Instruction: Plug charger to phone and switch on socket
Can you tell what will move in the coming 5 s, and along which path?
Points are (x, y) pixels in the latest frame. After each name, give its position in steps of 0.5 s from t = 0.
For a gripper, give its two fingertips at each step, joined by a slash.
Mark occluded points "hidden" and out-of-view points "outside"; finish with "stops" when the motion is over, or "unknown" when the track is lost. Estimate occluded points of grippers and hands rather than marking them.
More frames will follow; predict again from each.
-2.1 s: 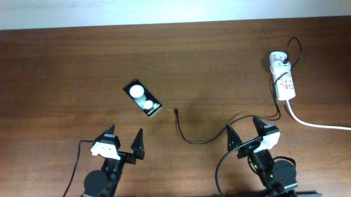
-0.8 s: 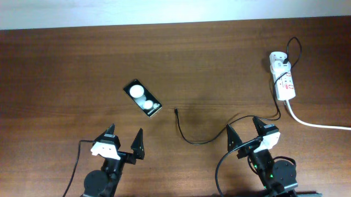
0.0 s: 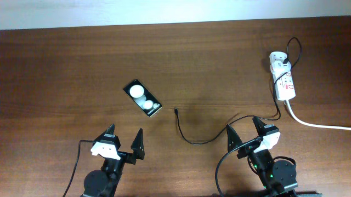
robot's left gripper: (114, 125)/(141, 129) (114, 125)/(141, 129) (118, 124)/(144, 130) (117, 104)/(146, 108) (132, 101)/(159, 104) (128, 106)/(154, 100) (126, 102)/(149, 87) (133, 106)/(154, 92) (135, 108)/(154, 95) (136, 104)/(155, 90) (133, 105)/(151, 93)

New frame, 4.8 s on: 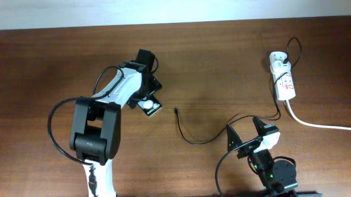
black smartphone: (143, 98) (143, 98) (143, 98) (143, 98) (148, 101) (156, 104) (163, 104) (164, 101) stops
robot's left gripper: (134, 105)/(153, 91) (134, 105)/(151, 93) (134, 104)/(150, 93) (134, 103)/(149, 93) (138, 105)/(153, 95) (150, 104)/(165, 96) (149, 104)/(165, 97) (145, 103)/(167, 95) (155, 100)/(179, 97) (154, 101)/(177, 97) (156, 101)/(173, 97)

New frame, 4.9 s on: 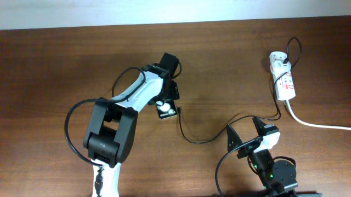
black smartphone: (164, 100) (161, 102) (166, 99) (166, 99) (165, 100) (161, 95) (168, 101) (175, 103) (181, 104) (180, 104) (178, 102)
robot's left gripper: (156, 101)/(173, 98) (154, 103)/(171, 99) (157, 99)/(172, 95) (156, 103)/(179, 98) (157, 103)/(174, 100) (153, 98)/(171, 96) (159, 105)/(177, 103) (172, 114)/(190, 105) (176, 111)/(192, 99) (176, 111)/(192, 99) (173, 108)/(189, 96)
robot's right gripper: (228, 125)/(253, 118) (228, 125)/(253, 118) (228, 125)/(253, 118) (228, 125)/(253, 118) (228, 125)/(253, 118) (228, 125)/(253, 118) (228, 125)/(253, 118) (228, 125)/(253, 118) (228, 125)/(253, 118) (220, 131)/(236, 123) (211, 138)/(222, 131)

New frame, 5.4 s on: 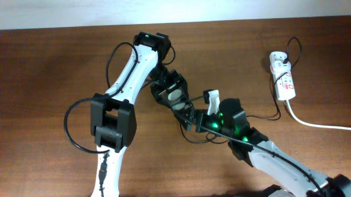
black smartphone: (177, 100) (174, 98) (171, 96) (168, 100) (187, 102) (214, 97) (200, 93) (175, 91) (173, 85) (171, 90) (170, 95)
robot's left gripper: (172, 107)/(188, 95) (169, 103)/(184, 92) (165, 100)/(181, 90) (167, 98)/(177, 91) (158, 95)/(181, 85) (163, 93)/(190, 86) (176, 105)/(190, 92) (172, 96)/(180, 77) (173, 86)/(174, 81) (163, 84)/(163, 83) (166, 94)/(166, 93)
robot's right gripper: (176, 114)/(192, 113) (180, 102)/(193, 108) (178, 100)/(186, 105) (181, 102)/(181, 102) (200, 103)/(200, 103) (236, 97)/(236, 97) (222, 90)/(222, 90) (190, 94)/(190, 94) (189, 92)/(189, 92) (187, 101)/(194, 106) (214, 121)/(231, 124)

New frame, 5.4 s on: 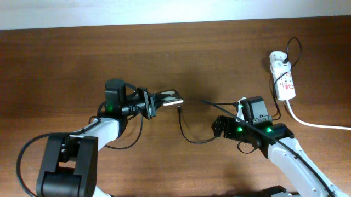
black smartphone: (169, 99) (169, 99) (169, 98) (169, 98) (136, 89) (121, 94) (121, 94) (153, 96) (170, 88) (186, 79) (185, 78)
black charger cable: (253, 116) (253, 116) (253, 116) (253, 116) (253, 116) (253, 116) (256, 116) (264, 119) (263, 119) (259, 119) (257, 117)
robot's left gripper: (169, 97)/(169, 97) (170, 98)/(170, 98) (170, 98)/(170, 98) (170, 98)/(170, 97) (137, 88)/(137, 88) (121, 93)/(121, 93) (121, 93)/(121, 93) (151, 96)/(151, 96) (183, 76)/(183, 76) stops
robot's right gripper: (213, 126)/(236, 131) (213, 129)/(235, 134) (213, 129)/(235, 134) (212, 128)/(235, 133) (187, 119)/(208, 114) (176, 120)/(189, 115) (182, 120)/(182, 120) (201, 124)/(202, 124) (209, 137)/(209, 137) (196, 124)/(196, 124) (193, 119)/(193, 119)

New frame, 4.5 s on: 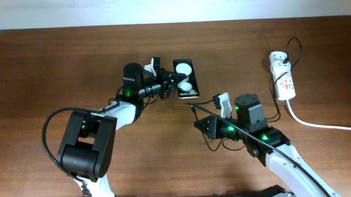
black smartphone: (186, 79) (185, 78) (189, 78) (189, 78) (189, 78) (188, 78) (177, 91) (169, 101) stops
black charger cable: (259, 119) (257, 117) (257, 117) (257, 117) (257, 117) (256, 117) (252, 117) (249, 116) stops
robot's left gripper: (186, 78)/(186, 77) (185, 76)/(185, 76) (188, 77)/(188, 77) (188, 77)/(188, 76) (190, 76)/(190, 76) (188, 78)/(188, 78) (179, 97)/(179, 97) (155, 103)/(172, 91) (156, 97)/(177, 98) (161, 103)/(183, 106) (160, 103)/(183, 106)
robot's right gripper: (196, 124)/(196, 124) (193, 119)/(193, 119) (194, 117)/(194, 117) (195, 116)/(195, 116) (195, 114)/(195, 114) (192, 115)/(193, 115) (201, 127)/(222, 124) (200, 129)/(221, 127) (278, 92)/(297, 103) (302, 77)/(302, 77) (292, 71)/(292, 71)

